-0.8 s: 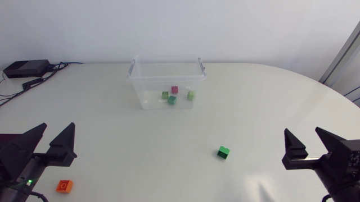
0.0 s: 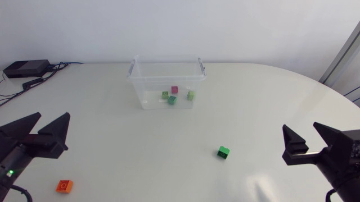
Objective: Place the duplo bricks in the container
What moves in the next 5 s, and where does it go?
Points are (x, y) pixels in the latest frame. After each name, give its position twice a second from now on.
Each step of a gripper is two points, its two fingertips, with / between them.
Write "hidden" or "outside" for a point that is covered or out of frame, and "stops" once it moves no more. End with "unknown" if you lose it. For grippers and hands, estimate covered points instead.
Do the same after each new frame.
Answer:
orange duplo brick: (65, 186) (65, 186) (65, 186) (66, 183) (67, 179) (68, 176) (85, 123) (111, 86) (135, 66) (156, 83) (163, 99)
green duplo brick: (223, 152) (223, 152) (223, 152) (223, 152) (223, 152) (223, 152) (223, 152) (226, 151) (217, 128) hidden hidden
left gripper: (39, 112)/(68, 112) (45, 141)/(72, 140) (51, 169)/(76, 168) (54, 175)/(76, 175) (58, 176)/(76, 176) (61, 176)/(75, 177) (79, 124)/(91, 124) (108, 90)/(115, 86) (133, 70)/(138, 64) (153, 67)/(156, 61) (138, 41)/(139, 32)
right gripper: (283, 125)/(314, 122) (273, 131)/(287, 125) (262, 138)/(259, 129) (253, 144)/(245, 134) (245, 150)/(234, 139) (237, 155)/(223, 145) (227, 162)/(219, 150) (227, 159)/(223, 149) (216, 135)/(214, 126) (203, 96)/(202, 88) (189, 70)/(192, 63)

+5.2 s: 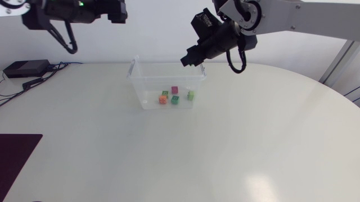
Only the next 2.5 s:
left gripper: (123, 23)/(124, 13) (92, 43)/(101, 35) (62, 64)/(78, 57) (43, 81)/(66, 77) (32, 97)/(61, 96) (23, 110)/(57, 111)
right gripper: (183, 63)/(188, 56) (197, 62)/(199, 54) (211, 60)/(210, 51) (237, 70)/(243, 62) (270, 89)/(292, 81) (296, 103)/(331, 97)

